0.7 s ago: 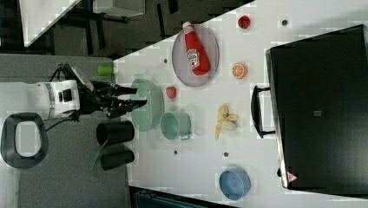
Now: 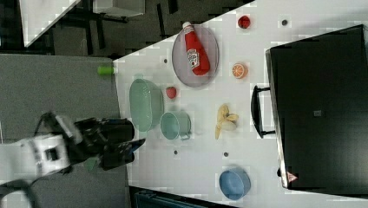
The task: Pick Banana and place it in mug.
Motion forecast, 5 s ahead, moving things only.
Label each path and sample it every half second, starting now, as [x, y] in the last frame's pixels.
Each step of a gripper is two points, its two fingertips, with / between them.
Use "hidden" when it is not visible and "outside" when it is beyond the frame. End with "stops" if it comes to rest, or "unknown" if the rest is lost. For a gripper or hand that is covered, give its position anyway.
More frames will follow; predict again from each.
peeled yellow banana: [226, 120] [226, 120] [226, 120] [224, 120] [222, 119] [216, 120] [190, 127] [164, 134] [149, 138] [157, 134] [165, 129]
black robot gripper: [130, 122]/[145, 140] [182, 125]/[193, 135] [221, 127]/[228, 131] [222, 124]/[227, 127] [222, 120]/[227, 123] [217, 119]/[221, 121] [191, 127]/[195, 128] [165, 134]/[169, 135] [150, 138]/[154, 139] [158, 135]/[163, 136] [158, 132]/[166, 133]

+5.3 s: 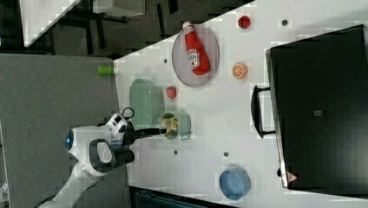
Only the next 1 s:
black robot gripper: [156, 130]/[167, 131] [143, 124]/[157, 130] [129, 117]/[148, 129]

